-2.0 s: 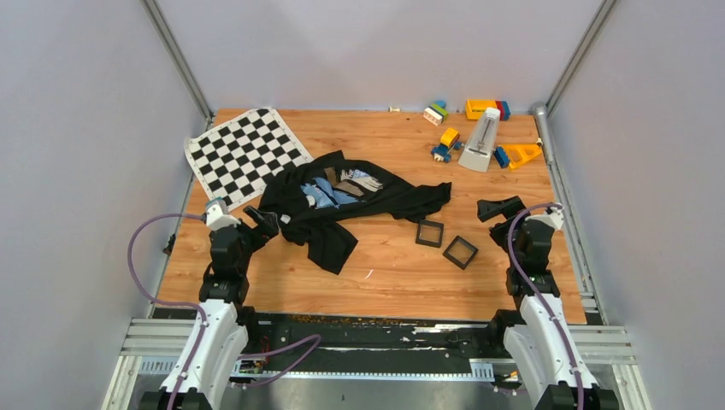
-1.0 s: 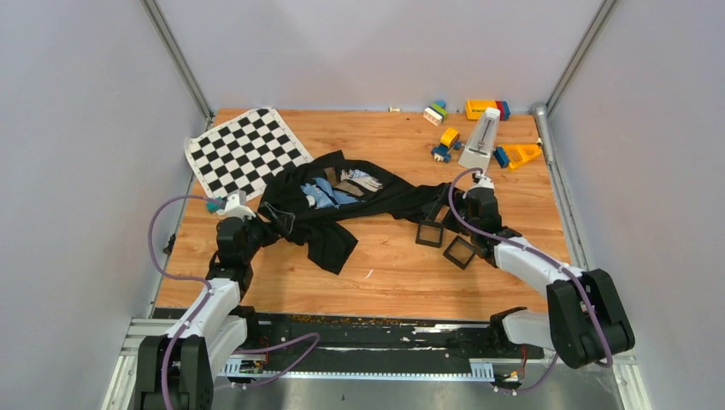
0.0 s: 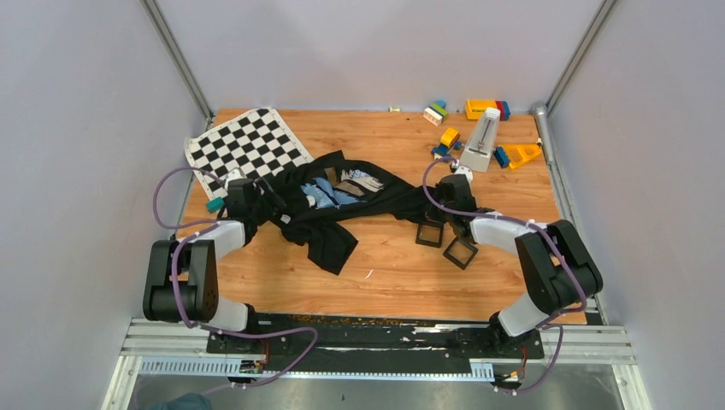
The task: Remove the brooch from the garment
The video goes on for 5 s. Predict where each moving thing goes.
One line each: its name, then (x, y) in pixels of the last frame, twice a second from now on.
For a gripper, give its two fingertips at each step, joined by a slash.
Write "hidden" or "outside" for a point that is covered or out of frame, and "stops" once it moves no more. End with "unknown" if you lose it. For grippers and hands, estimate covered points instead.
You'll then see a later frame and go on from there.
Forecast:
black printed T-shirt: (343, 204) (352, 211) (352, 211) (353, 211) (345, 203) (332, 160) (334, 175) (342, 207) (345, 212) stops
round brooch: (285, 219) (300, 220) (300, 220) (301, 220) (298, 187) (267, 153) (263, 172) (287, 200) hidden (289, 202) (289, 202)
robot's left gripper: (261, 215)/(280, 200) (262, 206)/(268, 199) (271, 203)/(284, 190) (292, 203)/(292, 203) (266, 177)/(266, 177) (211, 120)/(211, 120) (218, 139)/(218, 139) (238, 190)/(254, 175) (275, 199)/(292, 195) (266, 226)/(273, 221) (275, 207)/(287, 202)
robot's right gripper: (426, 207)/(427, 208) (449, 205)/(451, 205) (450, 205)/(451, 206) (449, 206)/(450, 207) (454, 180)/(455, 180) (463, 119)/(464, 120) (460, 144)/(462, 144) (418, 168)/(443, 174) (359, 213)/(381, 207) (336, 218)/(357, 210) (340, 221)/(356, 214)

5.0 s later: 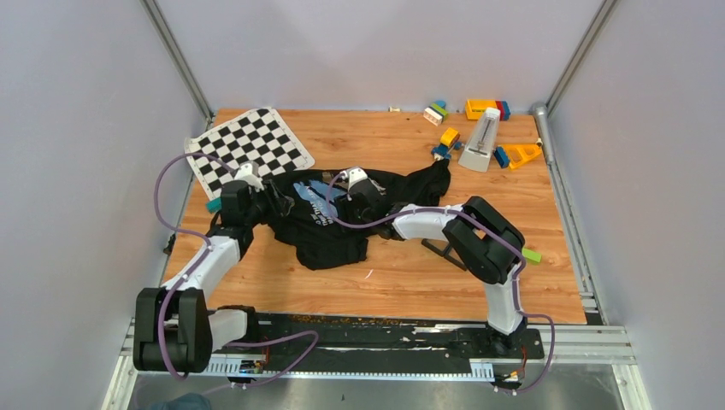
round brooch: (289, 202) (289, 202) (289, 202) (288, 202) (288, 202) (288, 202) (287, 203) (283, 203) (286, 213) (286, 215) (290, 223)
robot's left gripper: (277, 206)/(290, 202) (285, 201)/(296, 198) (278, 207)/(291, 202) (275, 209)/(278, 207) (269, 209)/(270, 208) (264, 215)/(275, 209) (273, 210)/(284, 204) (275, 208)/(275, 208) (286, 227)/(286, 227) (280, 226)/(280, 226) (284, 231)/(284, 231)
robot's right gripper: (340, 221)/(355, 214) (343, 226)/(347, 224) (345, 224)/(347, 222) (345, 223)/(347, 222) (351, 217)/(352, 217) (345, 225)/(346, 224) (326, 244)/(327, 243) (331, 237)/(332, 236) (323, 225)/(335, 217) (305, 218)/(322, 211) (329, 229)/(330, 229)

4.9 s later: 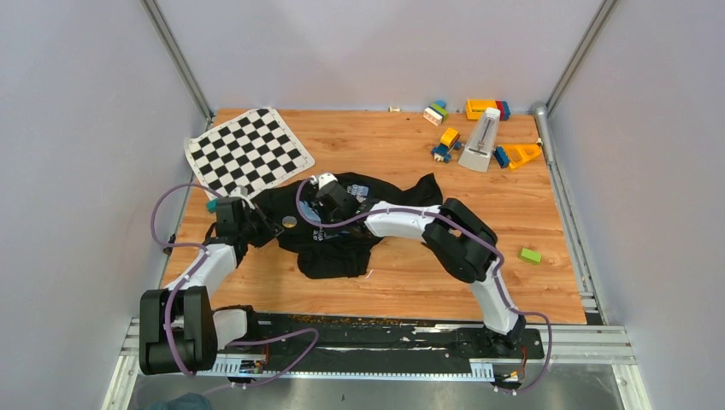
black printed T-shirt: (346, 219) (355, 226) (357, 228) stops
round brooch: (289, 222) (305, 231) (307, 233) hidden hidden hidden hidden (321, 227) (327, 227) (335, 226) (341, 225)
robot's left gripper: (282, 229)/(282, 229) (285, 241)/(297, 237) (290, 213)/(301, 213) (309, 224)/(321, 226) (303, 236)/(321, 238) (305, 231)/(311, 232) (307, 232)/(307, 232) (315, 233)/(315, 233) (326, 234)/(326, 234) (336, 233)/(336, 233) (340, 230)/(340, 230)
robot's right gripper: (325, 226)/(326, 226) (340, 234)/(341, 233) (340, 231)/(341, 231) (341, 230)/(342, 230) (340, 231)/(341, 230) (340, 228)/(341, 227) (340, 228)/(341, 227) (347, 223)/(348, 223) (352, 222)/(359, 220) (341, 230)/(351, 223) (346, 225)/(353, 221)

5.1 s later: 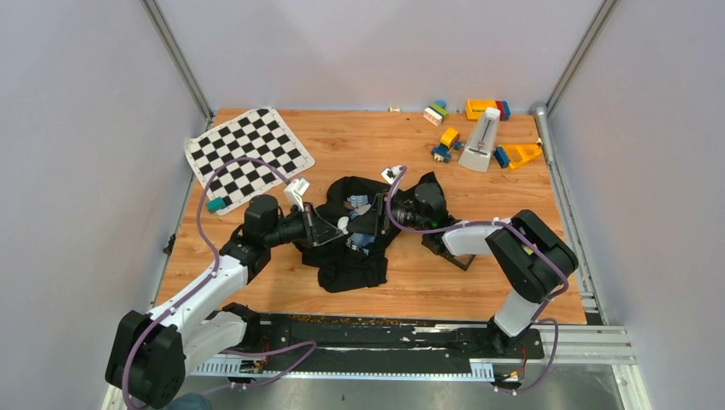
round brooch: (343, 224) (345, 225) (344, 227) (344, 231) (344, 233) (345, 236) (345, 238) (346, 239) (345, 239) (340, 233) hidden
robot's left gripper: (342, 233)/(342, 233) (345, 234)/(345, 234) (332, 227)/(341, 230) (334, 225)/(339, 226) (339, 227)/(342, 228) (344, 226)/(344, 226) (344, 230)/(344, 230) (345, 232)/(346, 232) (347, 234)/(347, 234) (337, 221)/(337, 221) (298, 177)/(298, 177)
robot's right gripper: (347, 226)/(353, 222) (348, 225)/(351, 223) (350, 225)/(350, 225) (350, 231)/(350, 230) (349, 231)/(350, 231) (349, 232)/(350, 231) (349, 235)/(349, 235) (350, 236)/(350, 235) (350, 236)/(350, 236) (348, 227)/(354, 223) (355, 218)/(367, 214)

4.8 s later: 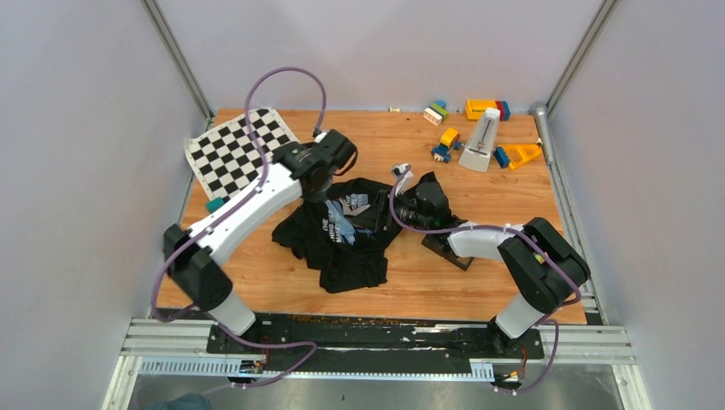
robot's left gripper: (304, 194)/(304, 194) (319, 170)/(319, 170) (359, 171)/(359, 171) (369, 193)/(369, 193) (370, 201)/(370, 201) stops
robot's right gripper: (352, 219)/(363, 215) (365, 218)/(377, 214) (369, 209)/(382, 203) (382, 207)/(393, 202) (378, 207)/(386, 202) (381, 203)/(386, 200) (382, 203)/(384, 202) stops

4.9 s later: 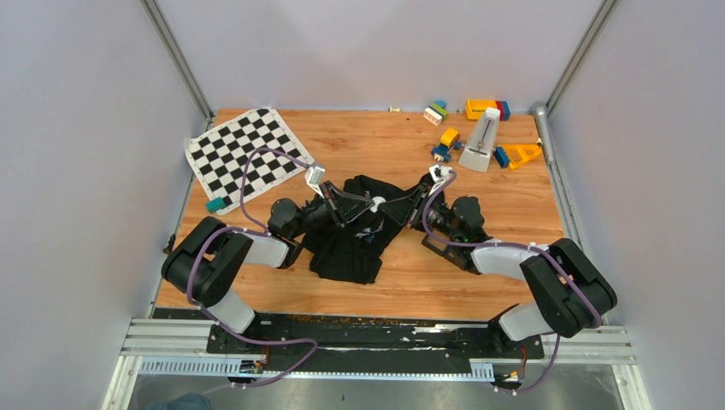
round brooch: (377, 203) (378, 204) (386, 206) (382, 206) (378, 205) (365, 189) hidden (316, 210) (345, 200) (367, 189) (366, 189)
robot's left gripper: (375, 203)/(375, 203) (376, 204)/(376, 204) (382, 205)/(382, 205) (376, 204)/(376, 204) (378, 207)/(378, 207) (361, 187)/(361, 187) (337, 210)/(337, 210) (320, 206)/(320, 206) (356, 208)/(356, 208) (362, 183)/(362, 183) (360, 182)/(360, 182)
robot's right gripper: (378, 205)/(380, 204) (378, 206)/(380, 206) (374, 212)/(382, 208) (375, 216)/(384, 208) (384, 207)/(390, 203) (388, 205)/(396, 201) (394, 204)/(404, 200) (391, 209)/(400, 203) (382, 210)/(386, 203) (381, 204)/(384, 204) (372, 197)/(374, 197)

